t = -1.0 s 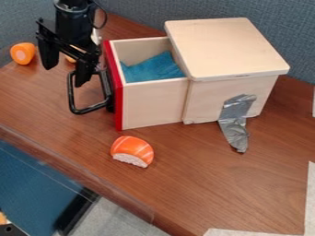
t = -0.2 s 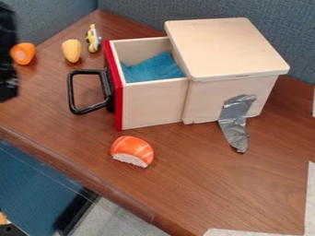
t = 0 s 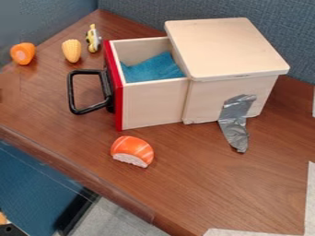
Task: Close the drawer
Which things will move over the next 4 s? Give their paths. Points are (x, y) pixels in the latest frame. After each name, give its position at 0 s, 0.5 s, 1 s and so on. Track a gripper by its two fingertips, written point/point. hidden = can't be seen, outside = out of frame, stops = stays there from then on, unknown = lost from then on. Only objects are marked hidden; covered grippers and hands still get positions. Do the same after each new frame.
wooden drawer with red front and black handle: (151, 81) (151, 81) (151, 81) (164, 80) (178, 79) (194, 77) (213, 75) (215, 75) (217, 75)
black robot gripper: outside (0, 101)/(8, 115) (15, 92)/(28, 106) (43, 92)/(56, 108) (71, 92)/(83, 110) (92, 92)/(105, 112) (110, 92)/(124, 112) (110, 94)/(125, 113) (109, 97)/(126, 115)

